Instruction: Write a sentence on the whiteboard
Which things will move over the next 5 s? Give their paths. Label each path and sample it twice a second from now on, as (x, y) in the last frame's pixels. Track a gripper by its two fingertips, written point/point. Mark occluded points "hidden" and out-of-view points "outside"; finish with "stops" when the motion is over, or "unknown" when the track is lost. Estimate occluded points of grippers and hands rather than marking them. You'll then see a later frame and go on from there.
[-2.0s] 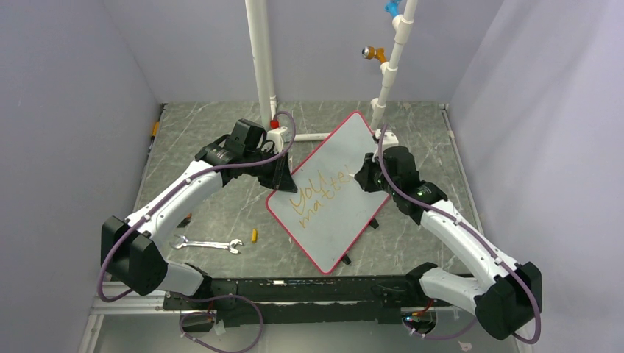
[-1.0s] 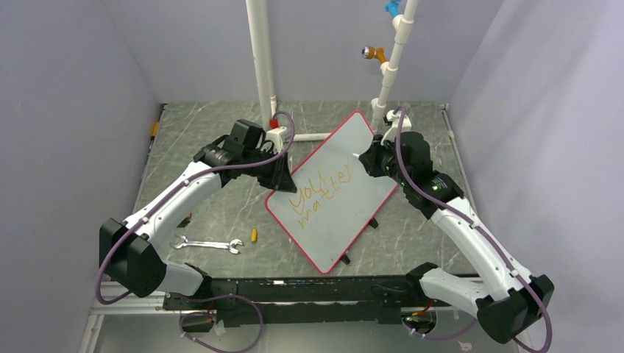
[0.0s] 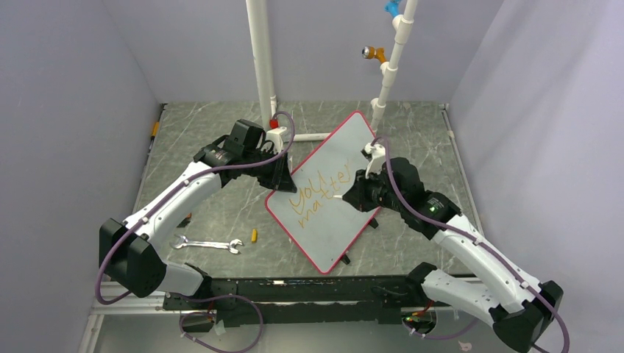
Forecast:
white marker pen: (346, 198) (338, 222) (328, 237) (326, 233) (323, 234) (324, 228) (324, 222) (325, 217) (327, 222) (333, 229) (336, 229)
robot's right gripper: (344, 197)/(346, 196) (336, 221)/(338, 220) (326, 235)/(328, 233) (324, 231)/(326, 230) (320, 236)/(322, 235) (323, 241)/(324, 239) (326, 232)/(328, 230) (322, 215)/(324, 214) (326, 221)/(328, 220) (330, 228)/(331, 227) (340, 229)/(342, 228)

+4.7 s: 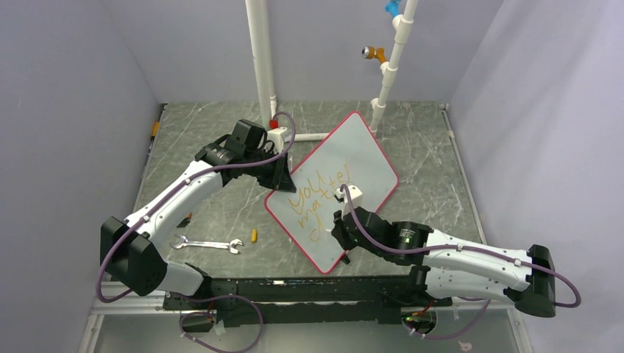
white marker pen: (335, 232) (336, 226) (334, 218) (336, 213) (335, 211) (334, 214) (337, 220) (346, 219) (343, 211) (342, 210) (344, 205)
robot's right gripper: (334, 230)/(336, 229) (336, 225)/(338, 224) (333, 216)/(335, 215) (337, 212)/(339, 211) (333, 208)/(335, 207) (331, 215)/(333, 214) (337, 221)/(339, 221) (343, 212)/(345, 211) (340, 207)/(342, 206) (341, 208)/(343, 207) (344, 202)/(346, 202)

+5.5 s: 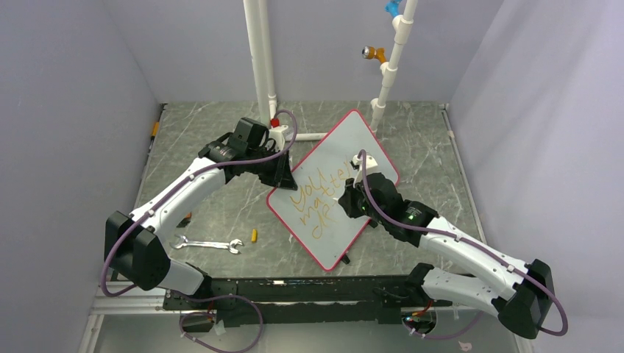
white marker pen: (342, 201) (340, 203) (341, 210) (348, 213) (355, 203) (356, 197) (360, 201) (353, 199) (351, 197) (355, 207) (355, 205)
robot's right gripper: (340, 200)/(342, 200) (338, 203)/(340, 202) (339, 209)/(341, 209) (347, 215)/(349, 215) (353, 199)/(355, 198) (354, 195)/(356, 194) (358, 200)/(361, 200) (350, 198)/(353, 198) (349, 195)/(351, 195) (354, 207)/(356, 206) (358, 215)/(361, 215)

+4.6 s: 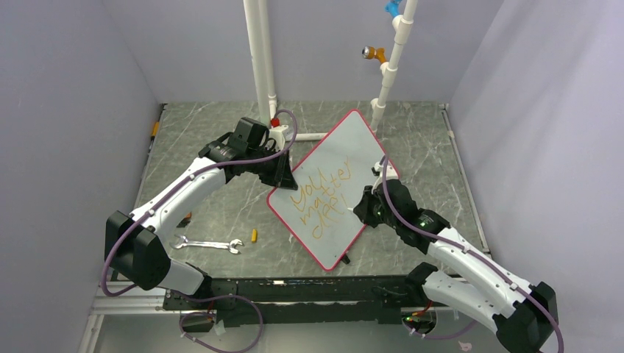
white marker pen: (357, 211) (355, 203) (352, 196) (353, 193) (354, 195) (355, 199) (358, 191) (358, 186) (356, 185) (358, 193) (362, 196)
robot's right gripper: (355, 210)/(357, 210) (357, 209)/(359, 209) (349, 195)/(351, 195) (353, 191)/(355, 191) (354, 197)/(356, 197) (353, 198)/(355, 198) (358, 187)/(360, 187) (357, 186)/(359, 185) (354, 183)/(356, 183) (356, 192)/(358, 192) (361, 200)/(363, 200)

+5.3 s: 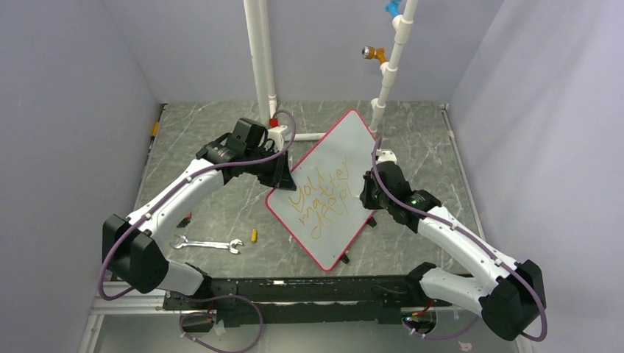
white marker pen: (364, 197) (364, 187) (364, 182) (368, 191) (370, 187) (369, 178) (368, 177) (371, 187) (373, 199) (372, 208) (363, 199)
robot's right gripper: (362, 197)/(364, 196) (362, 185)/(364, 185) (363, 180)/(365, 180) (365, 191)/(367, 191) (367, 187)/(369, 187) (365, 176)/(367, 176) (364, 176)/(366, 176) (367, 187)/(369, 187) (370, 199)/(372, 199) (369, 209)/(371, 209) (362, 199)/(364, 199)

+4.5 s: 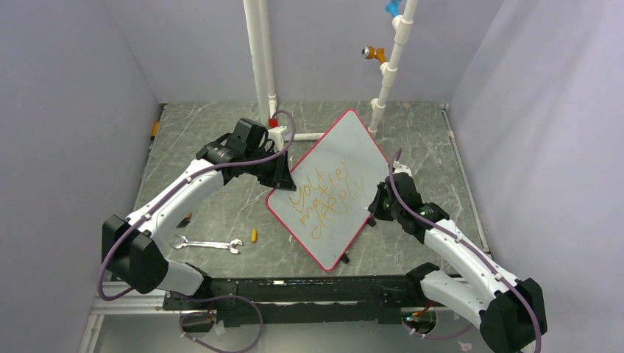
red-framed whiteboard: (334, 190) (333, 187) (332, 188) (329, 189) (326, 192) (325, 193) (330, 197) (341, 202) stops
white marker pen: (372, 208) (363, 199) (375, 185) (378, 188) (378, 190) (378, 190) (377, 190) (378, 190) (381, 190) (382, 190) (379, 185)
robot's left gripper: (292, 187)/(294, 188) (292, 186)/(293, 187) (292, 186)/(293, 187) (285, 192)/(286, 193) (284, 196)/(286, 197) (282, 196)/(285, 197) (279, 201)/(285, 202) (298, 208)/(304, 211) (293, 208)/(305, 214) (284, 195)/(300, 203) (247, 215)/(262, 217)
robot's right gripper: (369, 208)/(372, 209) (362, 200)/(364, 200) (375, 184)/(377, 184) (378, 186)/(380, 186) (378, 189)/(380, 189) (377, 189)/(379, 189) (376, 188)/(378, 188) (378, 188)/(380, 188) (382, 189)/(384, 189) (382, 188)/(384, 189) (380, 181)/(383, 181)

